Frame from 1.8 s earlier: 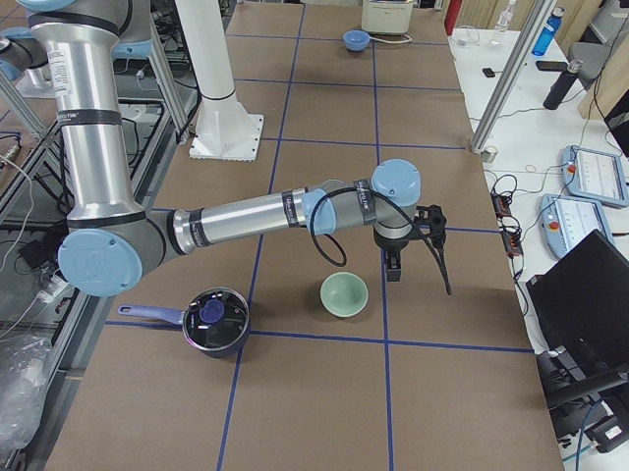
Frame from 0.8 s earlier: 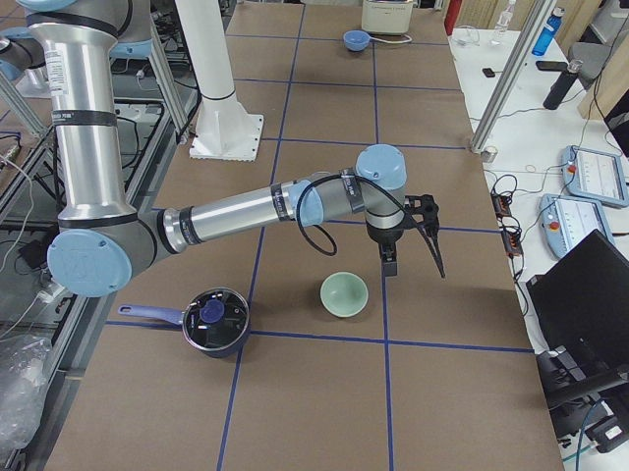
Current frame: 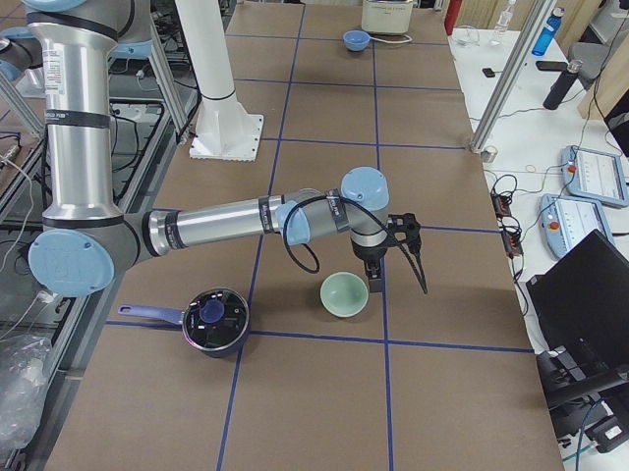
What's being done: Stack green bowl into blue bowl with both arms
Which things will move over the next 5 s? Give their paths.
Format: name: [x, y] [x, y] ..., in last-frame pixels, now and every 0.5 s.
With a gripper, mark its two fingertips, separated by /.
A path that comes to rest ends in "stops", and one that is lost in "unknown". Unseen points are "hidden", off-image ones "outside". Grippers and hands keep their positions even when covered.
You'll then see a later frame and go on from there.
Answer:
robot's left gripper: outside [369, 4]/[366, 11] [368, 11]/[364, 19] [368, 15]/[364, 24] [368, 19]/[364, 27] [365, 22]/[361, 31] [362, 26]/[358, 36] [360, 30]/[355, 39] [360, 30]/[355, 39] [359, 35]/[357, 38] [360, 37]/[360, 38]
robot's right gripper: [370, 256]/[375, 288] [358, 267]/[362, 298] [354, 270]/[357, 302] [350, 281]/[352, 313] [350, 285]/[352, 317] stops

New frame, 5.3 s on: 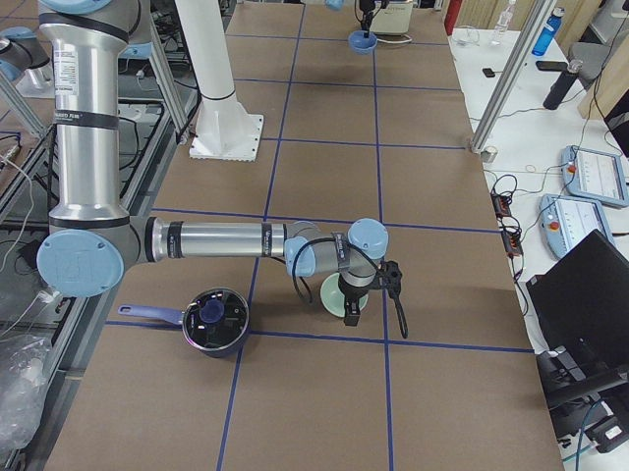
green bowl: [344, 294] [344, 294] [344, 294] [344, 294] [344, 295] [347, 293] [358, 282] [378, 240] [393, 213] [401, 199] [404, 189]
blue bowl: [362, 42] [368, 44] [372, 48] [372, 56] [372, 60] [371, 62] [369, 69] [362, 91] [356, 111] [350, 124] [346, 132]
robot's left gripper: [364, 35]/[364, 36] [371, 29]/[371, 30] [372, 41]/[372, 42] [371, 50]/[371, 50] [371, 52]/[371, 53] [371, 54]/[371, 54] [368, 61]/[368, 61] [362, 81]/[362, 82] [354, 104]/[354, 105] [348, 116]/[348, 116] [345, 124]/[345, 125]
robot's right gripper: [346, 290]/[348, 320] [350, 294]/[353, 324] [359, 300]/[362, 329] [355, 301]/[358, 331] [349, 307]/[351, 334] [350, 315]/[351, 322] [359, 300]/[359, 302] [377, 260]/[377, 262] [396, 228]/[397, 229] [404, 213]/[404, 214] [406, 209]/[406, 210]

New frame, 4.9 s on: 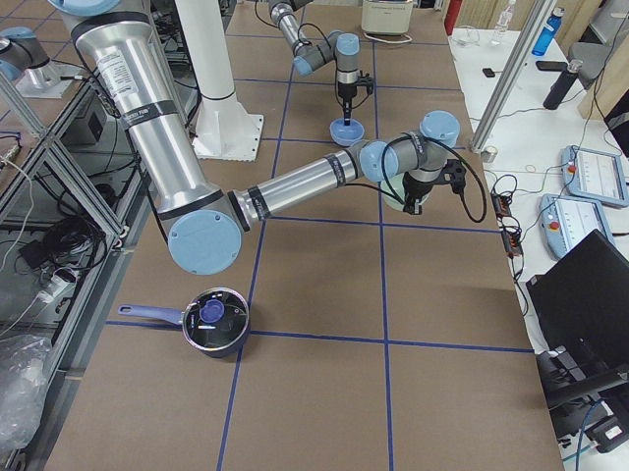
green bowl: [404, 191] [404, 179] [405, 166] [393, 146] [370, 124] [353, 117] [351, 119] [349, 121] [347, 121] [343, 124] [344, 126]
robot's left gripper: [346, 123]/[346, 124] [345, 126]/[345, 126] [348, 118]/[347, 124] [366, 80]/[364, 87] [373, 46]/[369, 52] [369, 30]/[364, 35] [371, 7]/[366, 12] outside stops
robot's right gripper: [406, 209]/[406, 210] [406, 208]/[406, 210] [409, 196]/[409, 197] [391, 159]/[391, 161] [366, 138]/[365, 139] [351, 131]/[351, 132] [345, 134]/[345, 135] [349, 133]/[349, 134] [345, 133]/[345, 134] [340, 135]/[340, 136] [342, 138]/[342, 138]

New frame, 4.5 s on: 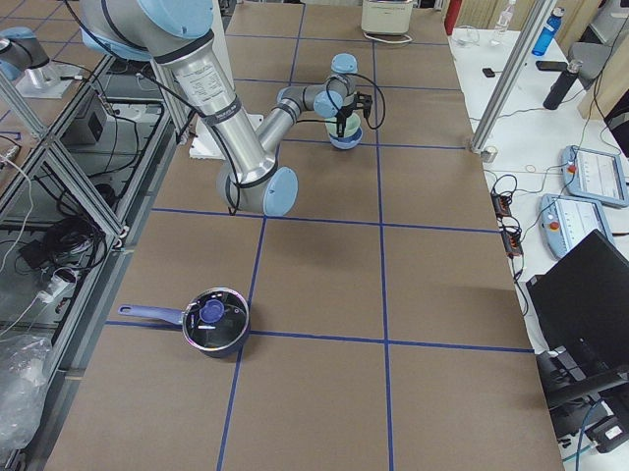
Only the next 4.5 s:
robot's right gripper: [340, 135]/[340, 136] [342, 138]/[342, 138] [345, 138]/[345, 139] [346, 139]/[346, 140] [344, 139]/[344, 140] [344, 140]/[343, 142] [354, 130]/[353, 146] [388, 139]/[389, 160] [410, 174]/[414, 199] [408, 220]/[413, 248]

